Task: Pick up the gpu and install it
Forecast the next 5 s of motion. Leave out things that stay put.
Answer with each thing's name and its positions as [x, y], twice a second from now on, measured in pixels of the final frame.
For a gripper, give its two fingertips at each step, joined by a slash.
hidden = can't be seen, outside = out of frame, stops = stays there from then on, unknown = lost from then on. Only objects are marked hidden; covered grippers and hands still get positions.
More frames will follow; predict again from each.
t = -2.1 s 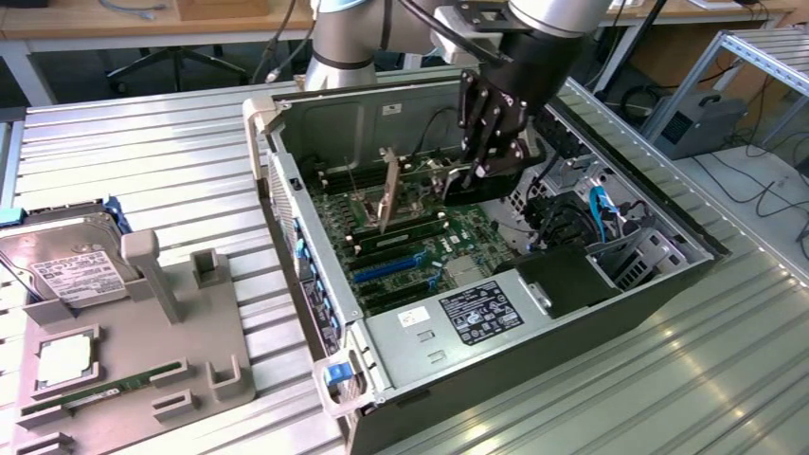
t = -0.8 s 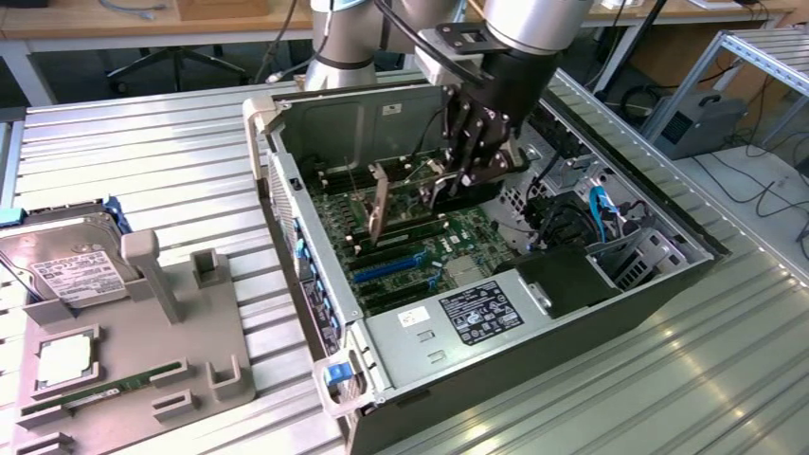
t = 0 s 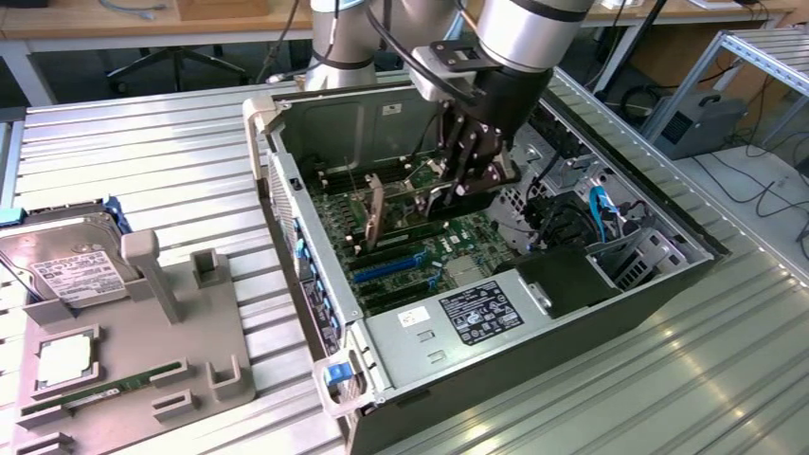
graphics card with metal bracket: [432, 207] [430, 211] [428, 215] [427, 217] [426, 219] [421, 225] [416, 230] [411, 235] [408, 239] [405, 242] [400, 245]
gripper: [447, 187]/[454, 198] [444, 191]/[450, 202] [442, 196]/[448, 207] [442, 197]/[448, 208] [440, 199]/[446, 210] [436, 207]/[442, 218] [426, 214]/[432, 225] [423, 217]/[428, 228] [421, 221]/[426, 232] [420, 223]/[425, 234] [413, 226]/[418, 237]

